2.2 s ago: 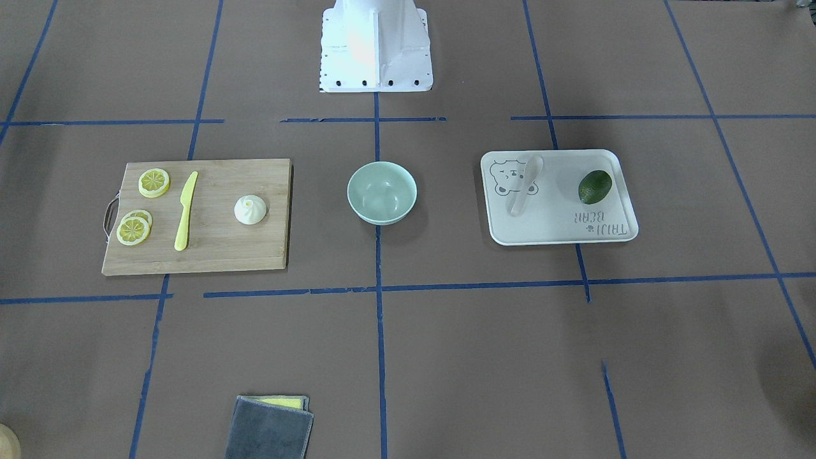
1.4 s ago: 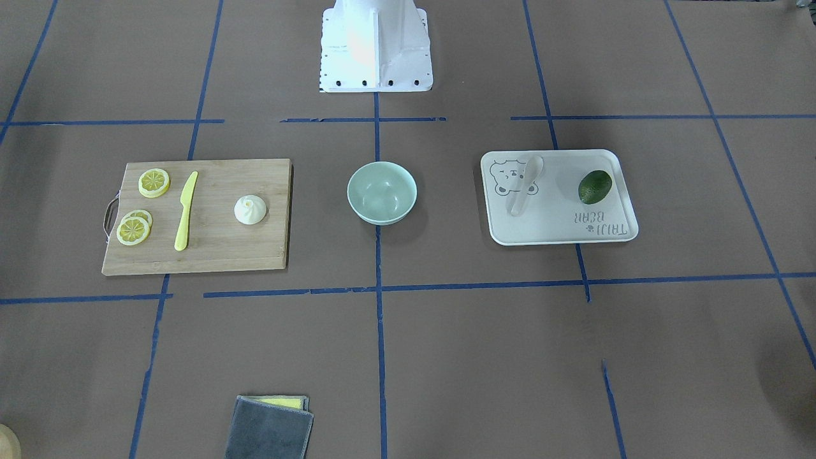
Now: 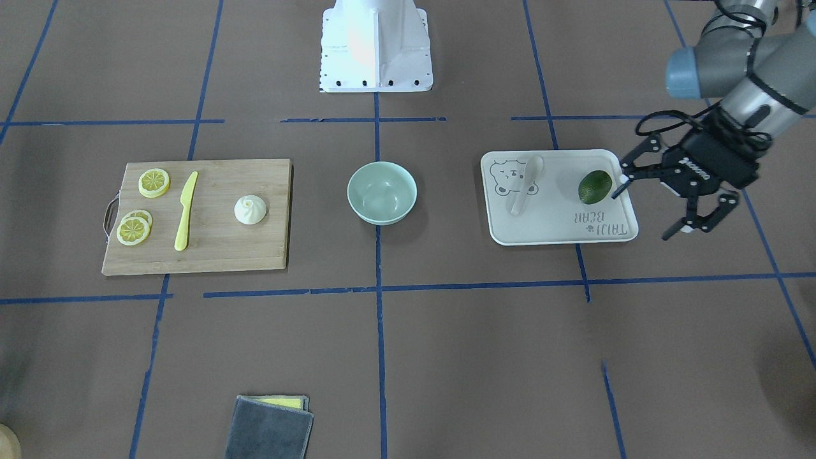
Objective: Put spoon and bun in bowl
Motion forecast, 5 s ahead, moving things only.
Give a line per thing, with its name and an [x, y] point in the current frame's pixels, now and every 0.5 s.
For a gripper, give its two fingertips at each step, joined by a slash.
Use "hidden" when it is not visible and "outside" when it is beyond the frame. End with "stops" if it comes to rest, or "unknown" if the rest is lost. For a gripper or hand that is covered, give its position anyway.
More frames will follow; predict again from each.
white spoon: [525, 185] [525, 185] [525, 185] [525, 185] [516, 186] [477, 191] [439, 196] [412, 201] [391, 207] stops
robot's left gripper: [665, 235]/[618, 198] [582, 222]/[543, 197] [554, 210]/[519, 191] [542, 207]/[517, 194] [530, 203]/[528, 201] [515, 199]/[512, 198] [454, 214]/[450, 214] [413, 217]/[410, 218] [414, 210]/[394, 212] [464, 203]/[417, 195] [663, 243]/[607, 218]

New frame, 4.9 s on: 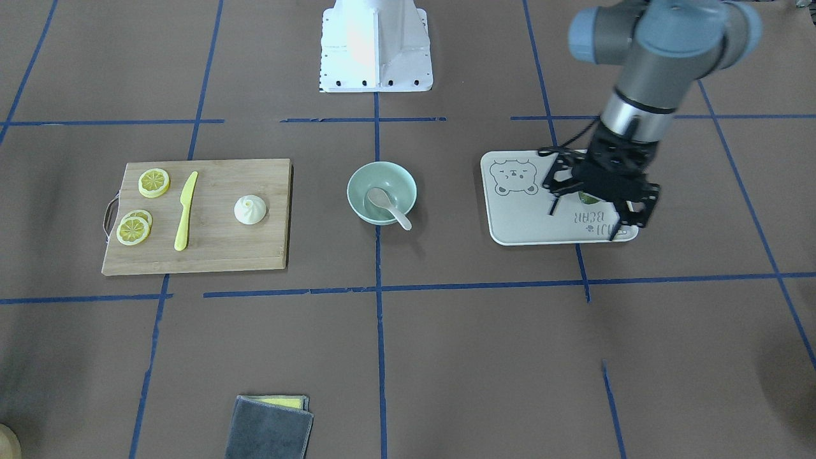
white bun: [250, 209] [250, 209] [250, 209] [250, 209] [250, 209] [250, 209] [274, 206] [303, 201] [333, 195] [362, 190] [369, 189]
robot's left gripper: [607, 236]/[555, 213] outside/[787, 215] outside outside outside outside stops
robot's right gripper: outside [57, 229]/outside [165, 207]/[113, 228] [251, 204]/[204, 218] [270, 202]/[231, 211] [259, 204]/[236, 209] [266, 203]/[259, 205] [343, 184]/[337, 185] [383, 181]/[377, 181] [402, 175]/[362, 179] [371, 191]/[322, 199]

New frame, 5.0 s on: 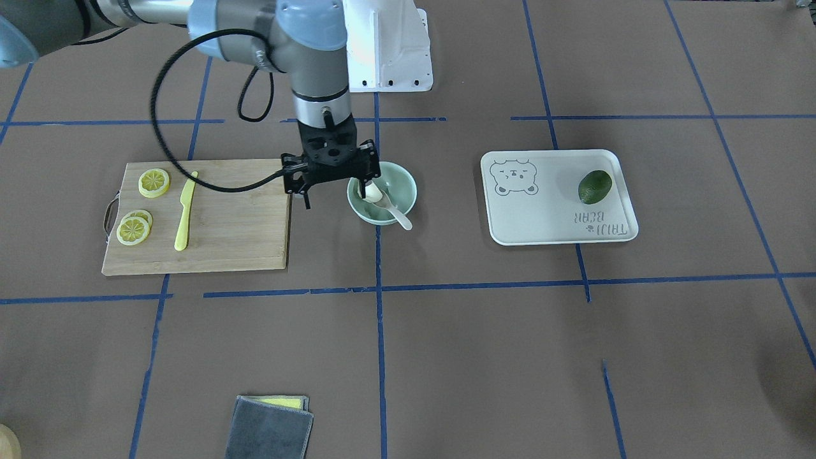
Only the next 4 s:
robot's right gripper: [361, 196]/[311, 205] [177, 254]/[113, 276] outside outside outside outside outside stops

